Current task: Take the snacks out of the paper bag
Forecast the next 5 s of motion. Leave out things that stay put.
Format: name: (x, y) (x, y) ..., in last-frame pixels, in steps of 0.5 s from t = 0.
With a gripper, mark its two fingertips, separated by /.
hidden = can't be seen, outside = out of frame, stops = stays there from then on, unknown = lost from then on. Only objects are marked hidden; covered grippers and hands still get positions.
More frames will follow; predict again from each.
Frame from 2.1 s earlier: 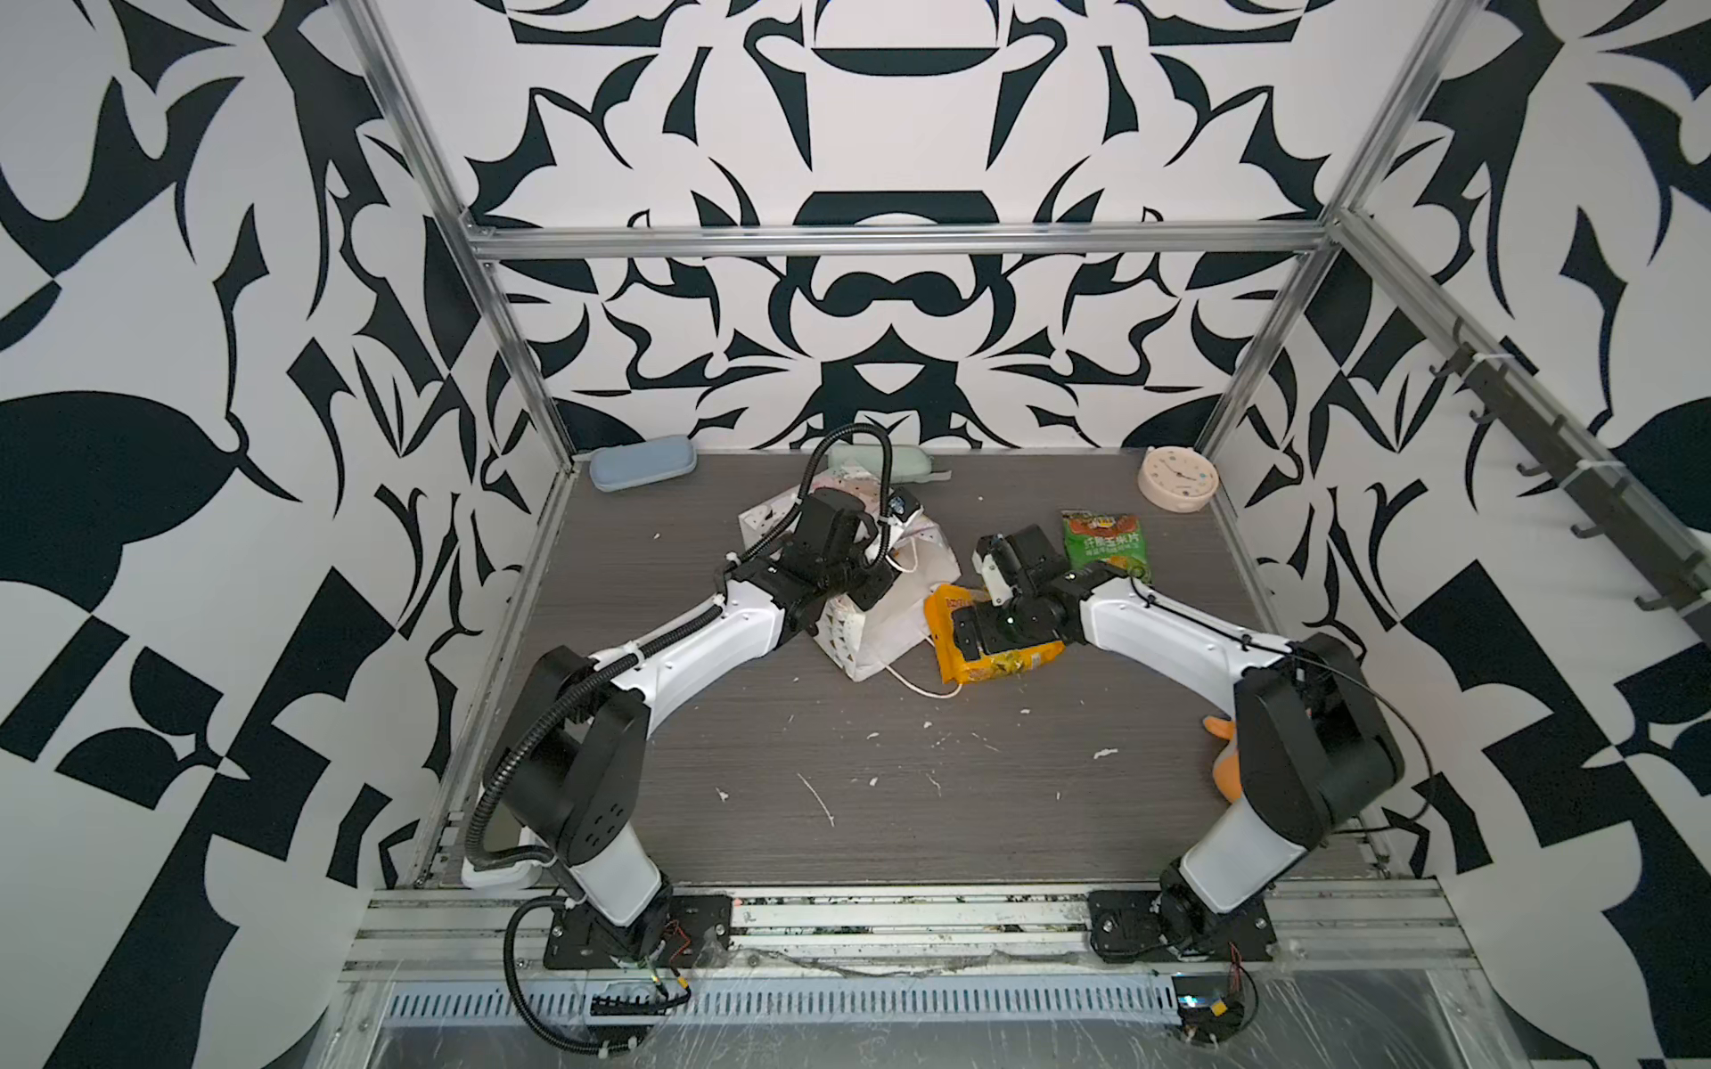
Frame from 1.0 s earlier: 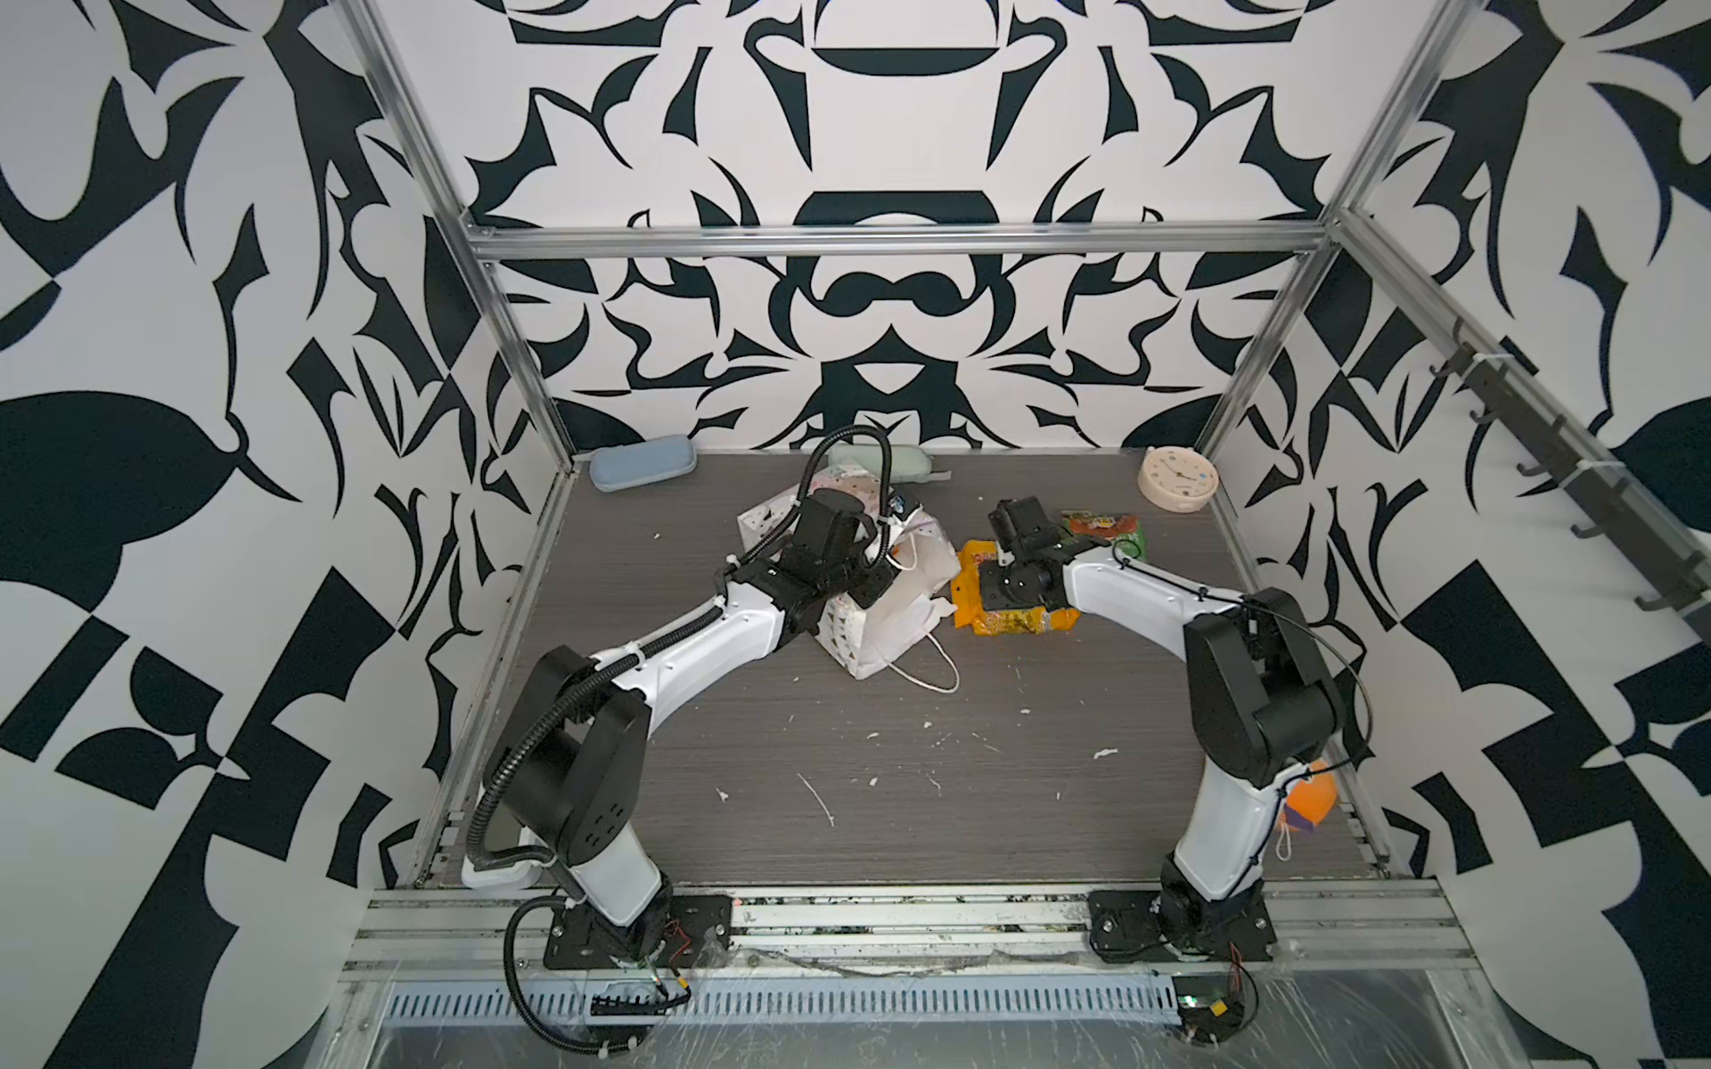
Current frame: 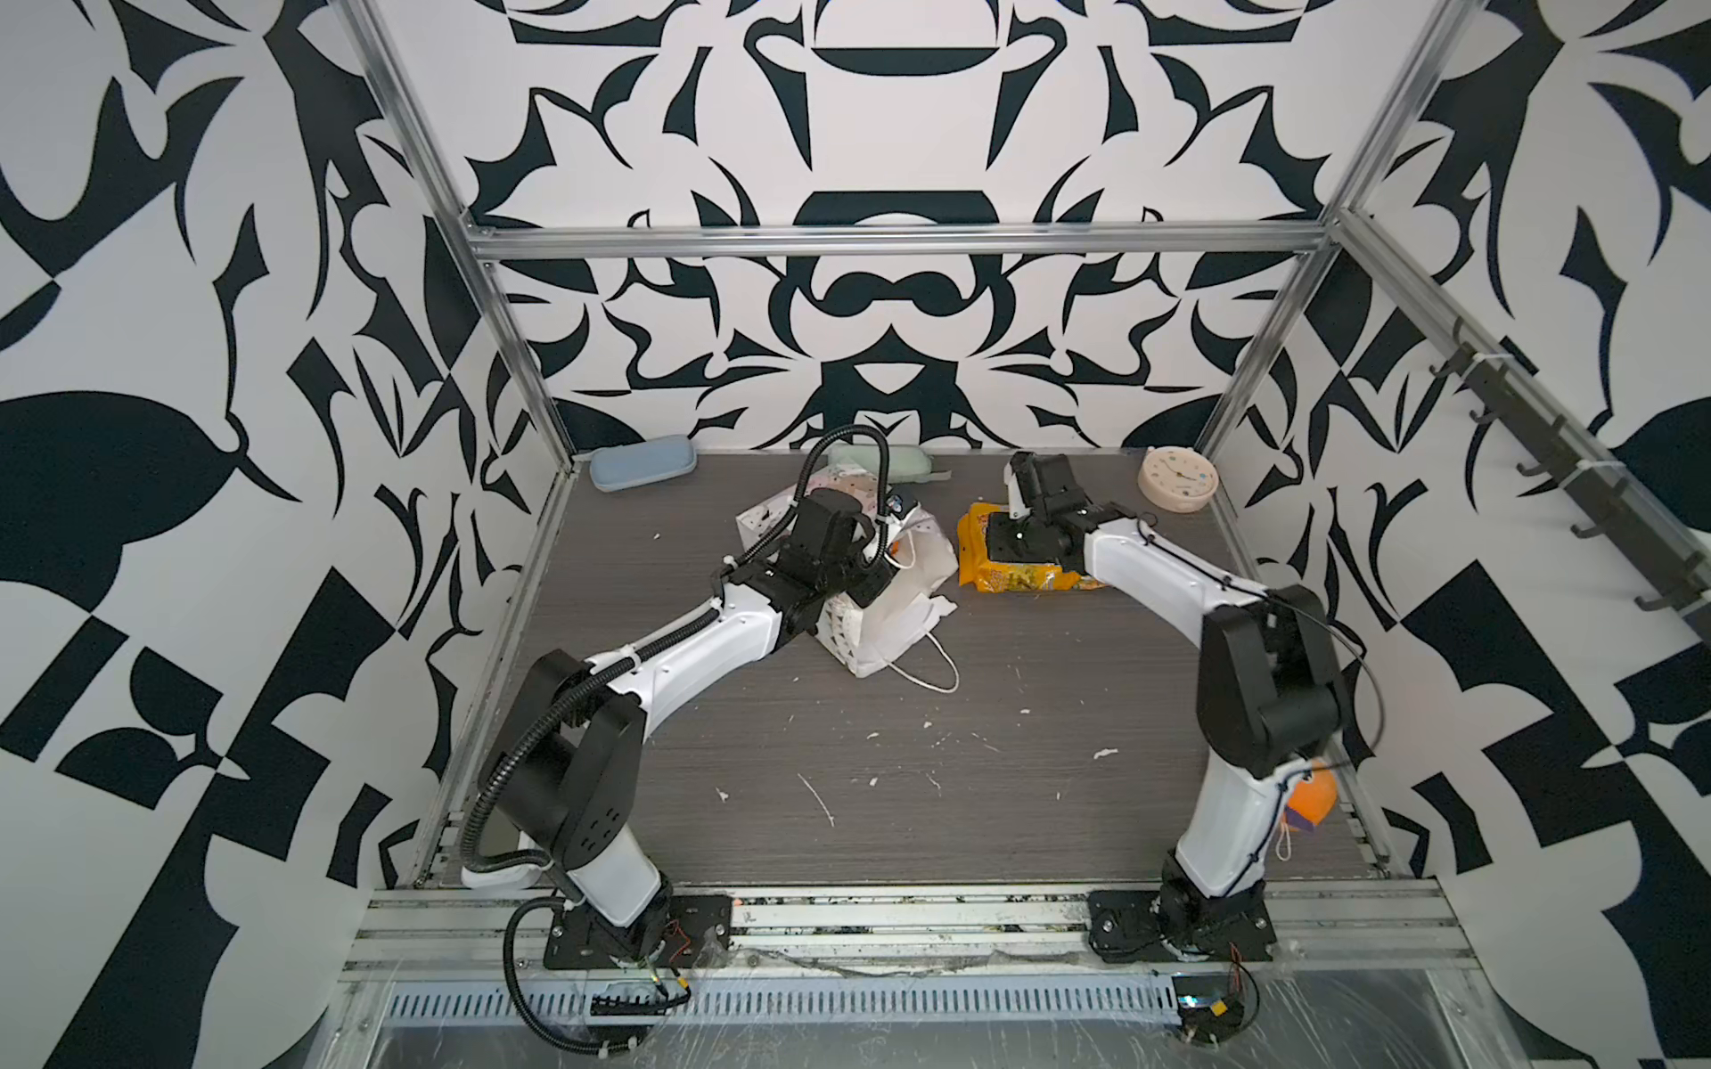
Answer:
green Fox's candy bag: hidden hidden hidden hidden hidden hidden hidden (897, 597) (914, 607) (912, 636) (909, 636)
robot's right gripper: (986, 539)/(1006, 540) (930, 591)/(946, 587) (873, 605)/(889, 600) (862, 556)/(884, 551) (867, 540)/(878, 539) (869, 541)/(869, 541) (894, 571)/(894, 571) (908, 578)/(908, 578) (965, 581)/(966, 581) (967, 611)/(994, 618) (921, 632)/(948, 644)

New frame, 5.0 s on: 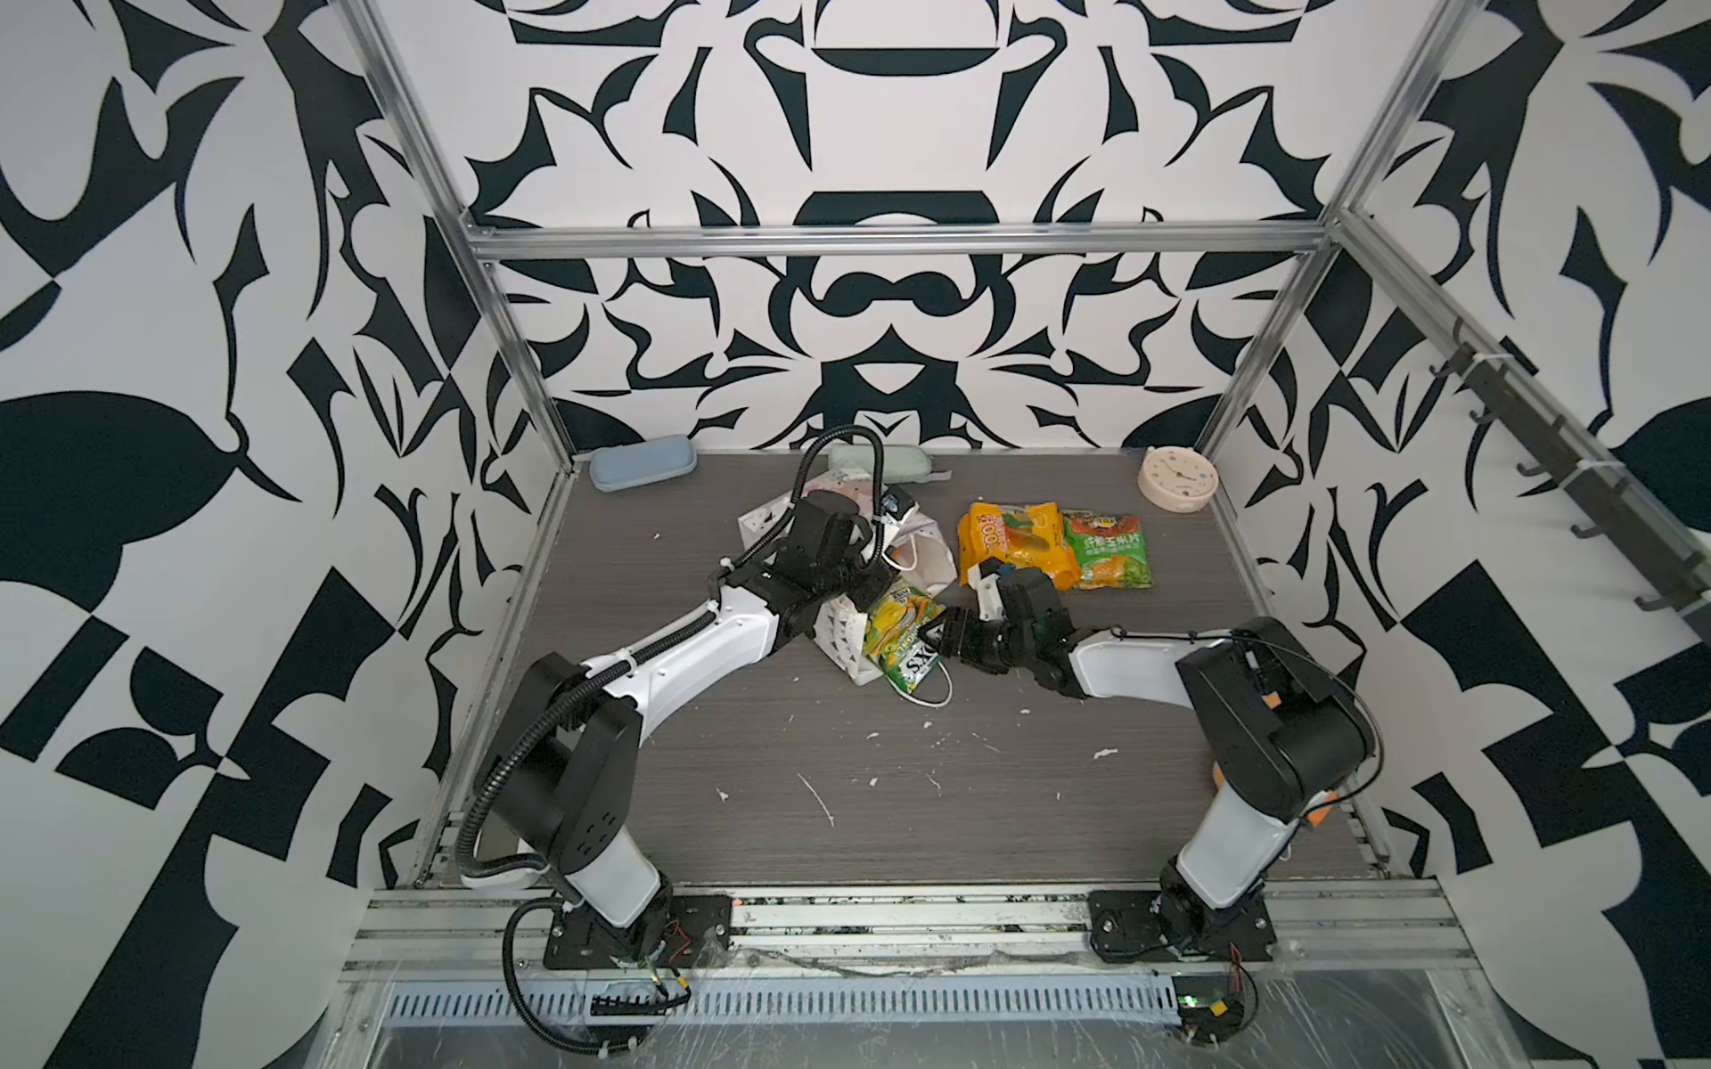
green Fox's candy bag: (909, 636) (901, 631) (920, 615) (995, 608) (1107, 605) (1139, 606) (1115, 624) (1102, 640) (1111, 648) stops
robot's right gripper: (921, 632)/(948, 644) (922, 620)/(923, 621) (936, 603)/(936, 603) (1004, 564)/(1004, 564) (1164, 545)/(1164, 545) (1171, 569)/(1171, 569) (1135, 574)/(1135, 574) (1133, 605)/(1133, 605) (1133, 575)/(1164, 587) (1070, 621)/(1139, 635) (1070, 654)/(1127, 664)

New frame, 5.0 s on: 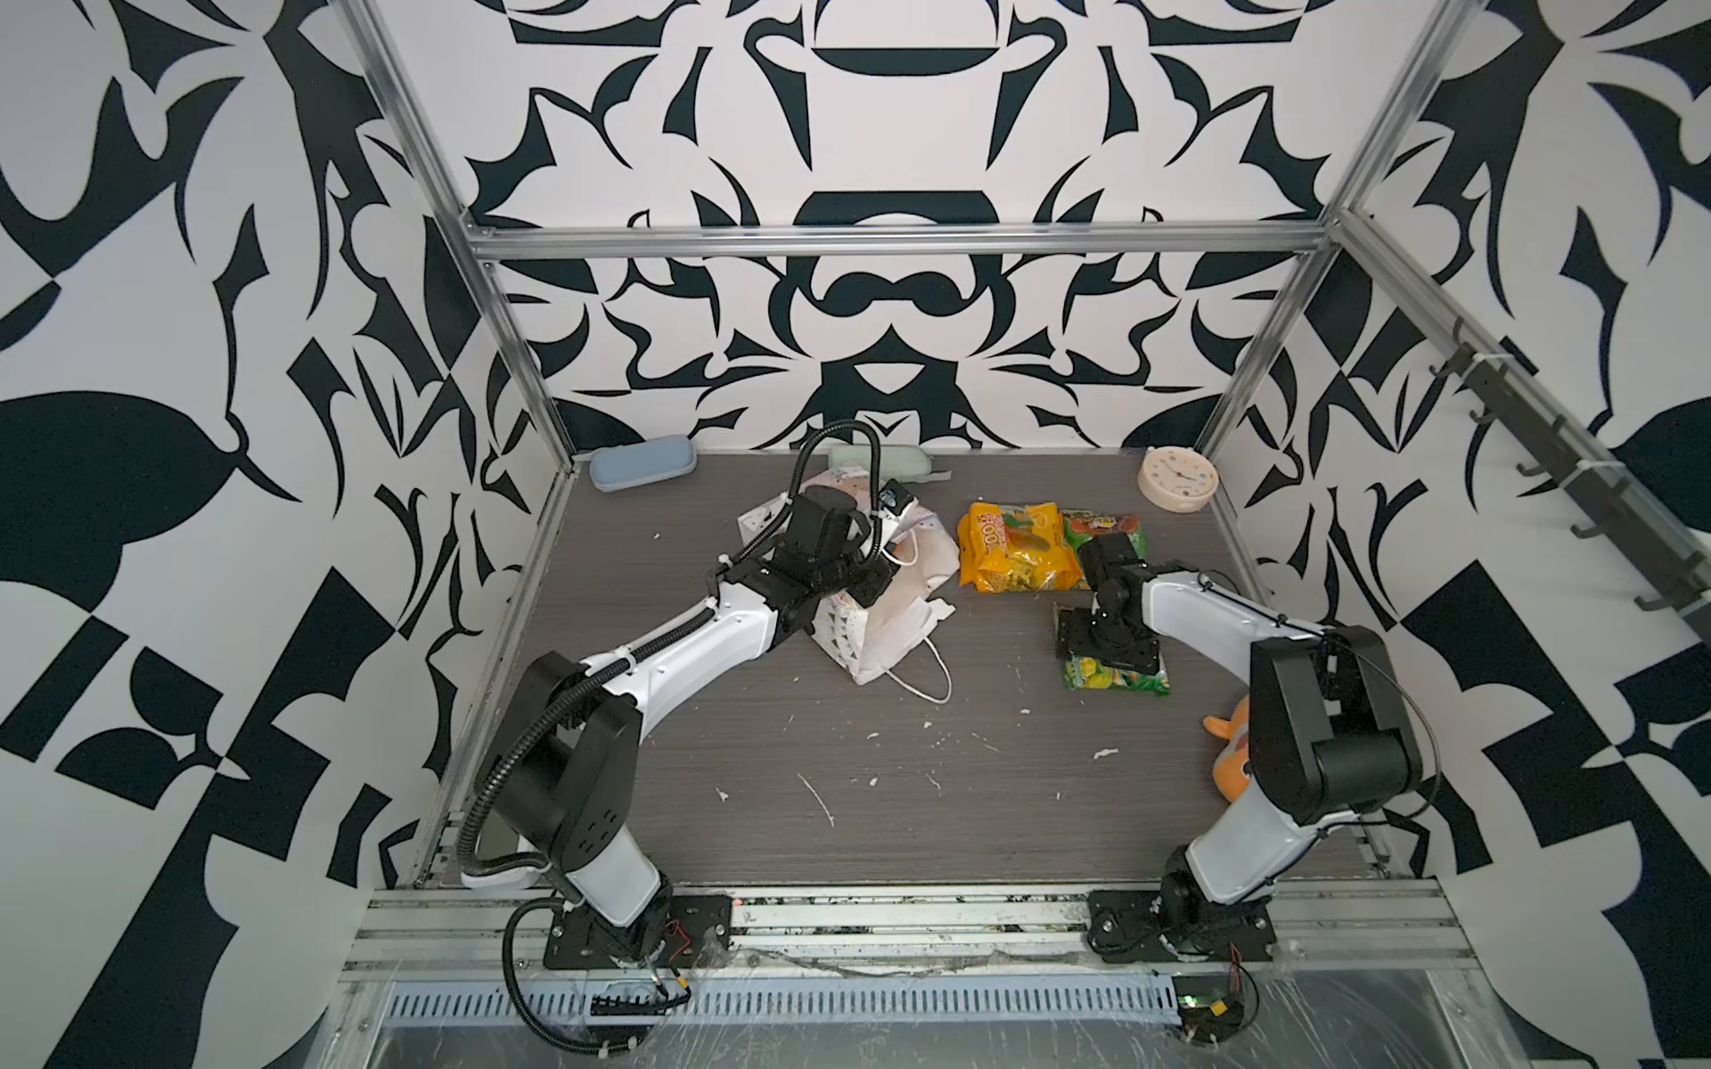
robot's right gripper: (1070, 654)/(1127, 664) (1084, 649)/(1136, 654) (1092, 643)/(1140, 642) (1090, 631)/(1137, 627) (1108, 653)/(1170, 680) (1101, 657)/(1148, 678) (1104, 636)/(1156, 659) (1095, 589)/(1119, 600) (960, 633)/(976, 632) (897, 626)/(908, 623) (866, 599)/(892, 594)

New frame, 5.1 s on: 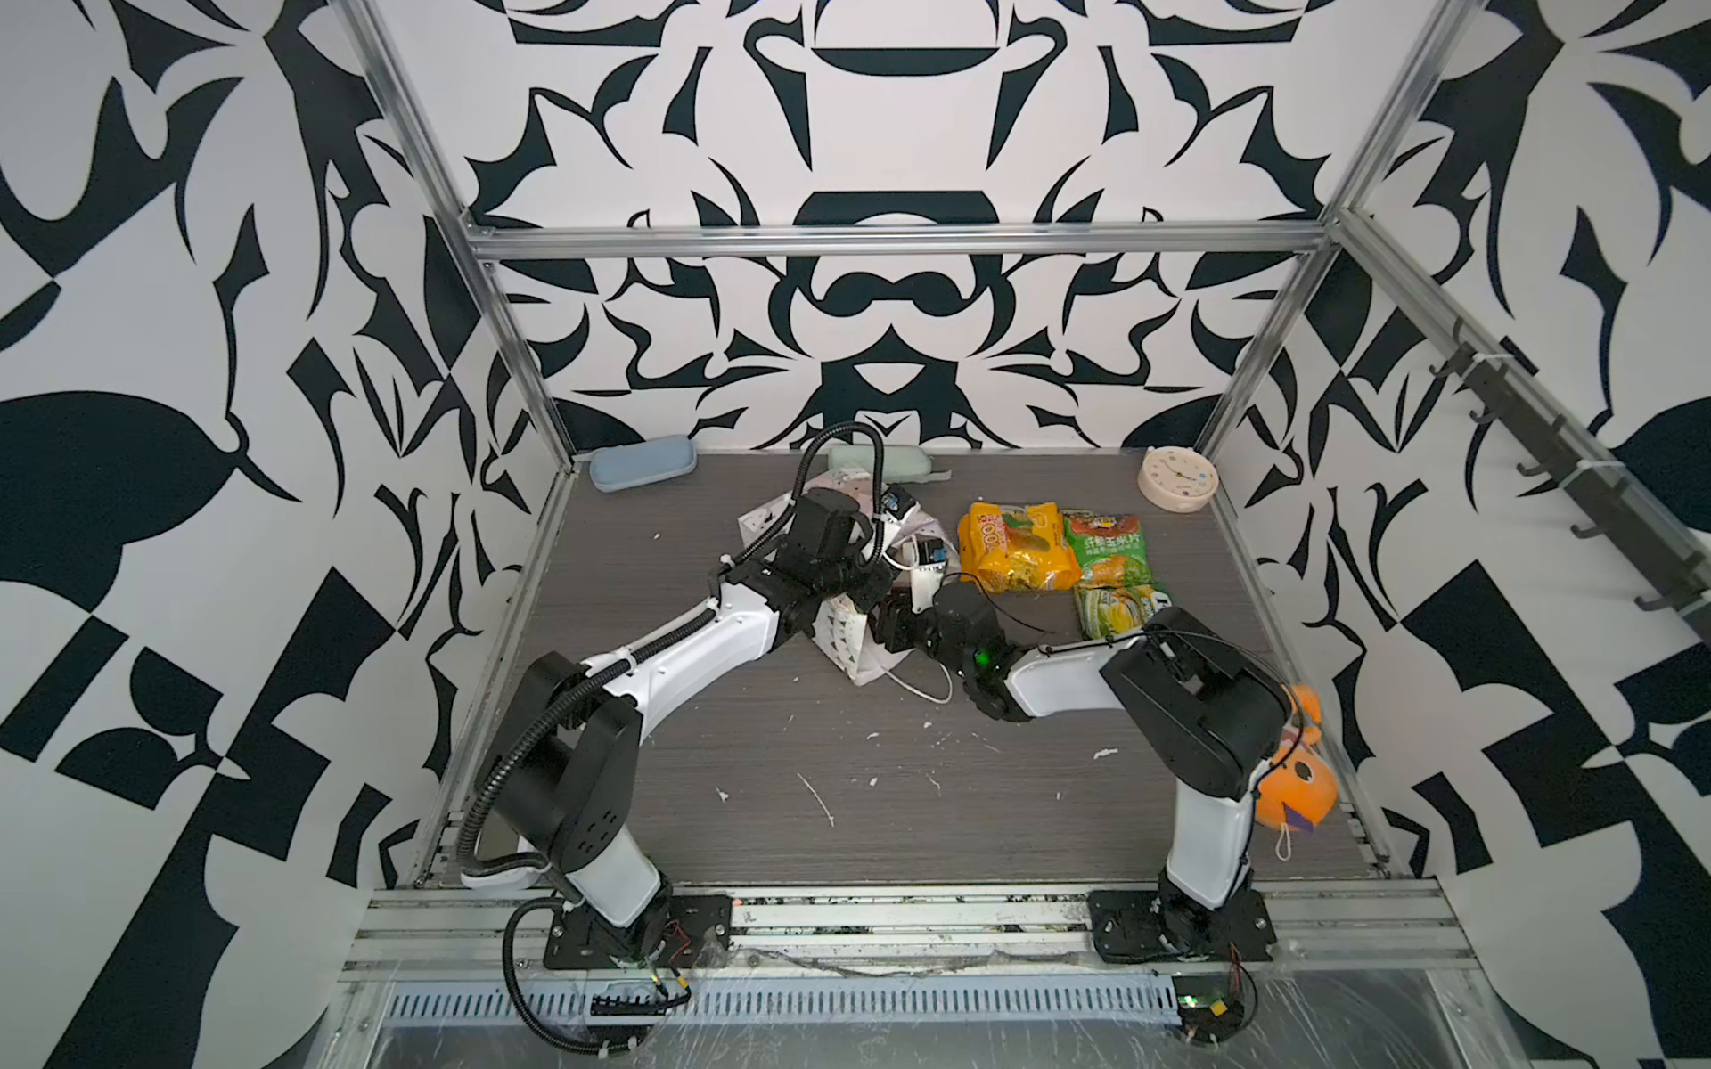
yellow mango snack bag: hidden hidden hidden hidden hidden hidden hidden (880, 612) (887, 622) (898, 638) (920, 642)
robot's left gripper: (894, 552)/(895, 553) (893, 547)/(894, 548) (890, 543)/(891, 544) (892, 545)/(893, 546) (889, 535)/(890, 536) (885, 537)/(886, 538) (900, 542)/(901, 543) (889, 544)/(890, 545) (886, 542)/(887, 543) (868, 536)/(869, 537) (859, 538)/(861, 539)
robot's right gripper: (860, 598)/(889, 592) (843, 583)/(881, 578) (830, 565)/(867, 561) (827, 582)/(862, 574) (816, 566)/(853, 558) (836, 549)/(837, 549) (868, 576)/(869, 576) (873, 578)/(873, 578) (884, 594)/(884, 594) (903, 622)/(904, 622) (929, 627)/(930, 627)

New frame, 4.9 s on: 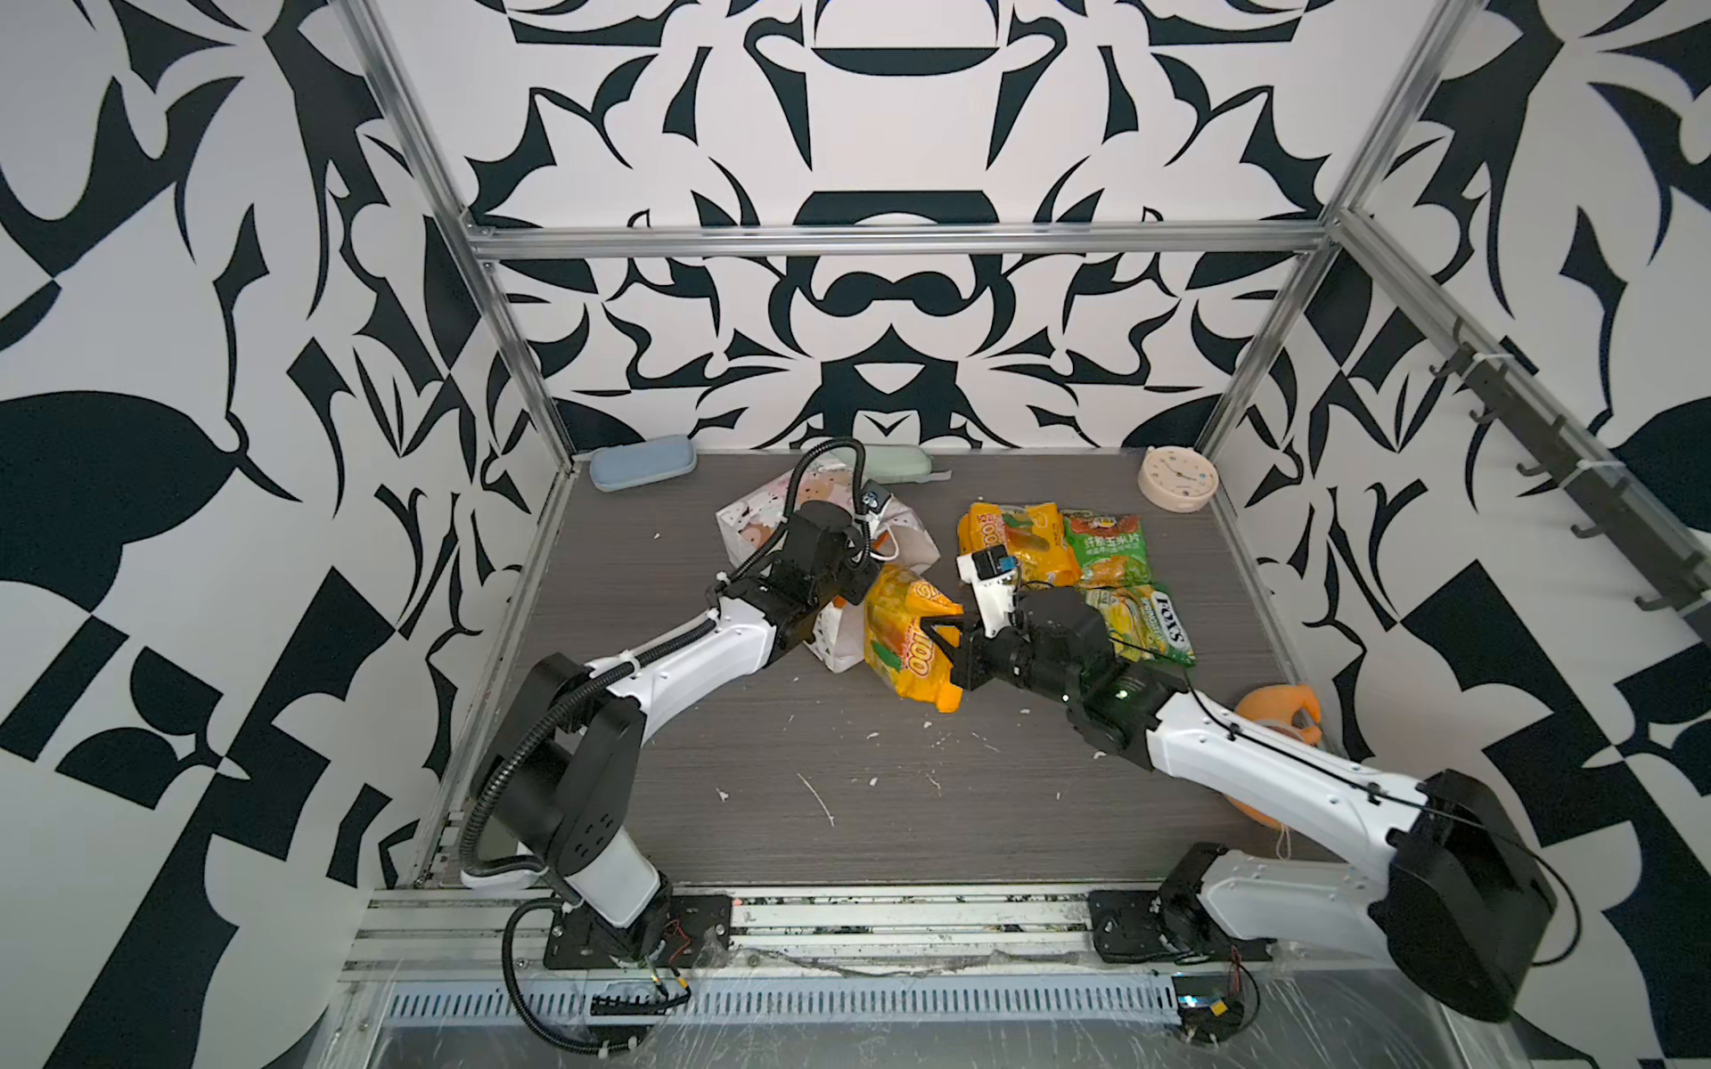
yellow mango snack bag: (914, 639) (954, 665) (989, 660) (1023, 654) (1048, 649) (1040, 646) stops
robot's right gripper: (925, 625)/(925, 625) (968, 653)/(969, 653) (1052, 667)/(1053, 668) (1072, 666)/(1073, 666) (1072, 662)/(1072, 662) (1068, 674)/(1072, 679) (1056, 663)/(1068, 675) (1037, 638)/(1085, 676) (1064, 620)/(1072, 623) (1046, 671)/(1053, 673) (936, 604)/(954, 607)

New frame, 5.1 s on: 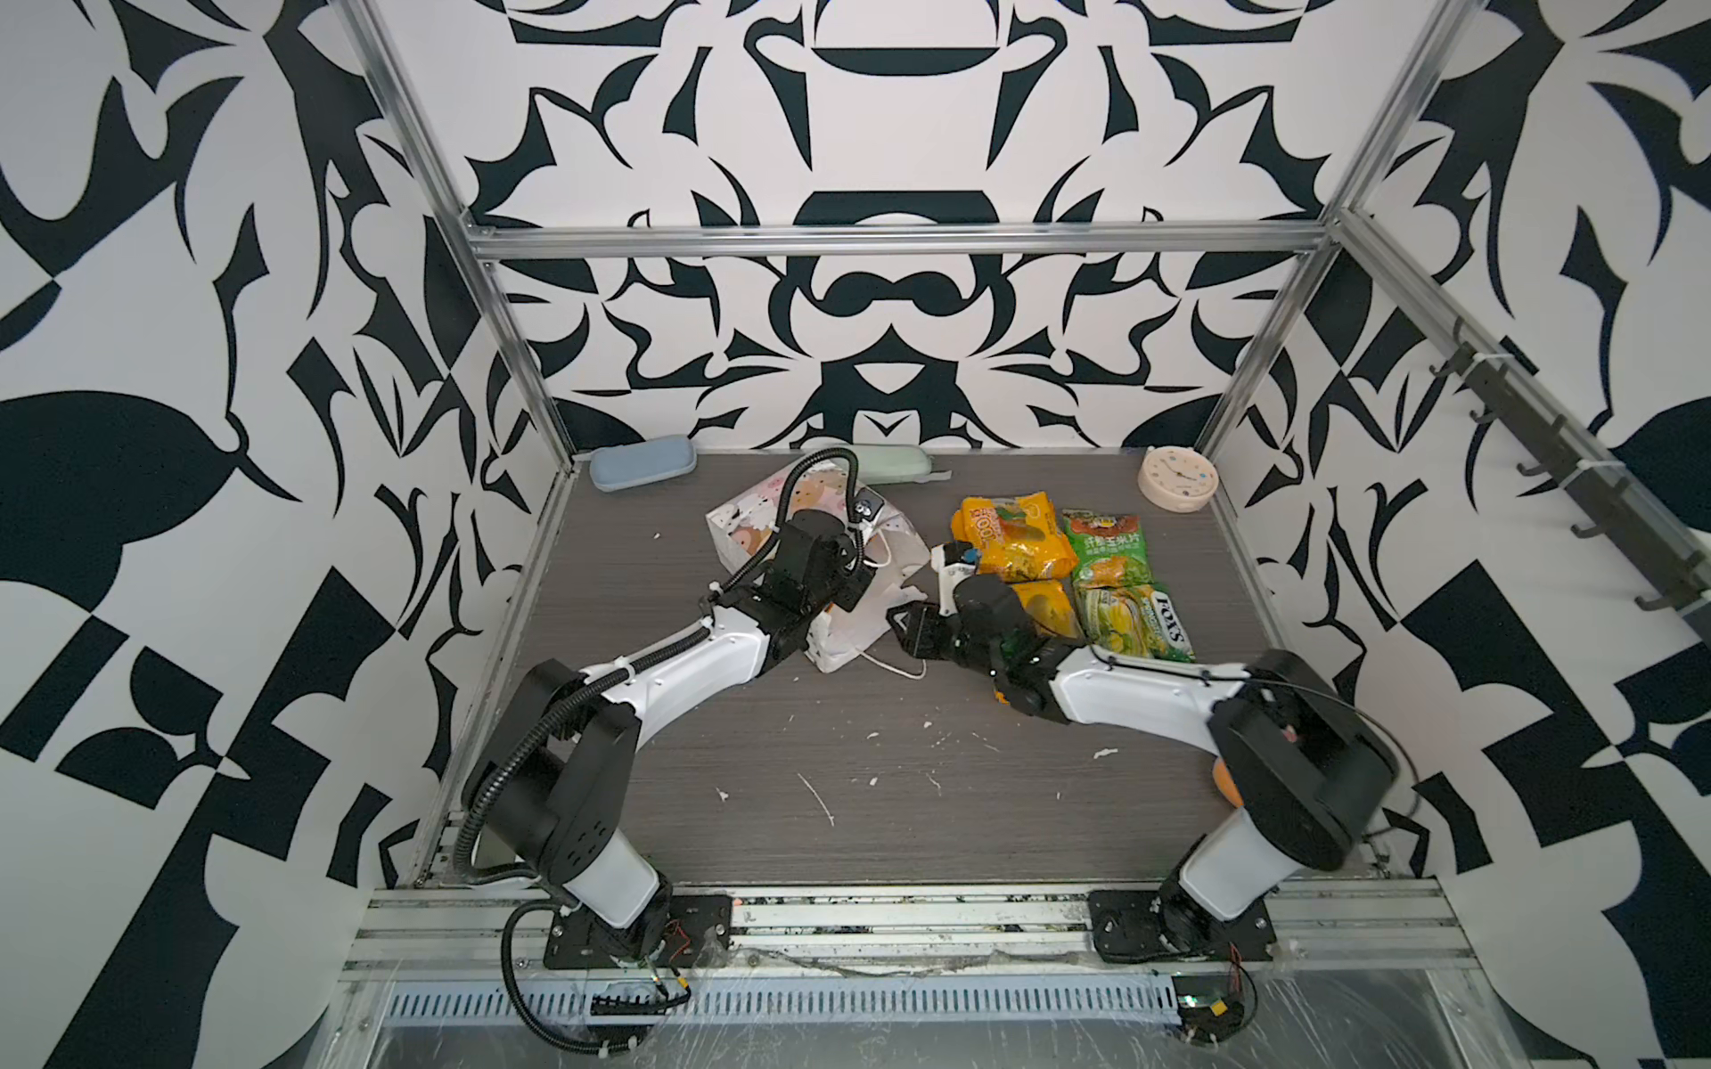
white patterned paper bag: (821, 559) (815, 559) (814, 559) (815, 559) (818, 559) (817, 558) (813, 556) (783, 551) (781, 553) (786, 572) (797, 580)
orange and white snack packet: hidden hidden hidden hidden hidden (871, 616) (890, 607) (914, 585) (970, 518) (938, 505) (906, 513)
robot's left gripper: (855, 542)/(856, 543) (860, 544)/(861, 545) (861, 544)/(862, 545) (862, 545)/(864, 546) (858, 540)/(859, 541) (857, 540)/(858, 540) (851, 537)/(852, 538) (824, 528)/(825, 528) (814, 524)/(816, 525) (799, 526)/(801, 526) (790, 508)/(792, 509)
robot's right gripper: (891, 612)/(910, 614) (842, 584)/(865, 592) (831, 575)/(856, 587) (827, 568)/(828, 568) (861, 582)/(861, 583) (877, 585)/(877, 585) (892, 577)/(892, 577) (921, 559)/(921, 559) (975, 490)/(975, 490) (938, 478)/(938, 478) (911, 484)/(911, 484)

